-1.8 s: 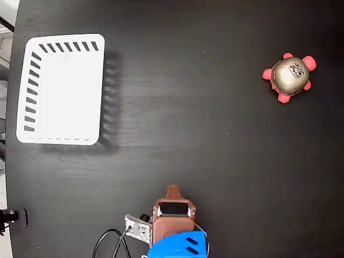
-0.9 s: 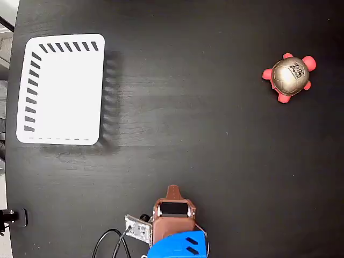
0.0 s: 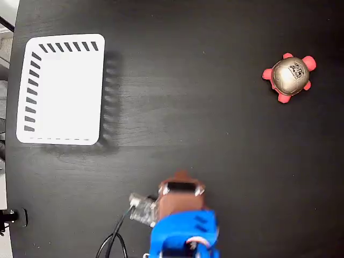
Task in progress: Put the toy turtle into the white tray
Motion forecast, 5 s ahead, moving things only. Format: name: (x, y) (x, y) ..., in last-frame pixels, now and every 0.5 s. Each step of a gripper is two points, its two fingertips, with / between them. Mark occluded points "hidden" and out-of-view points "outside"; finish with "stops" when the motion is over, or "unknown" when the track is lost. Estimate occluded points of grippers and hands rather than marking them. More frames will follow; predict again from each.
red toy turtle with gold shell: (290, 77) (290, 77) (290, 77) (290, 77) (290, 77) (290, 77) (290, 77) (291, 77) (295, 79) (299, 81) (302, 83)
brown gripper on blue arm: (182, 171)/(182, 175) (235, 125)/(235, 130) (280, 80)/(280, 99) (300, 58)/(300, 92) (303, 51)/(304, 93) (298, 51)/(306, 94) (291, 53)/(307, 94) (285, 58)/(309, 95) (280, 67)/(310, 95) (284, 72)/(311, 95) (287, 74)/(311, 95)

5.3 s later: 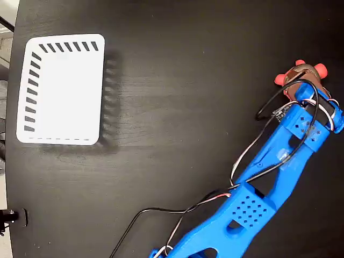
red toy turtle with gold shell: (302, 83) (309, 79) (277, 66) (196, 58) (111, 64) (69, 78) (61, 83) (63, 89) (67, 95) (70, 100) (70, 100)
brown gripper on blue arm: (287, 75)/(312, 96) (295, 69)/(318, 91) (263, 53)/(285, 80) (179, 46)/(204, 73) (91, 55)/(119, 80) (50, 69)/(75, 94) (42, 74)/(66, 99) (42, 79)/(65, 105) (41, 82)/(65, 109) (43, 85)/(66, 112) (87, 98)/(96, 118)

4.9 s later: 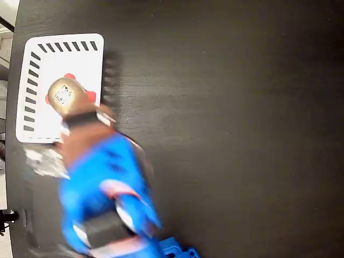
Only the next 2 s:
brown gripper on blue arm: (77, 92)/(86, 113) (156, 137)/(157, 151) (170, 165)/(170, 172) (172, 177)/(173, 182) (173, 183)/(173, 187)

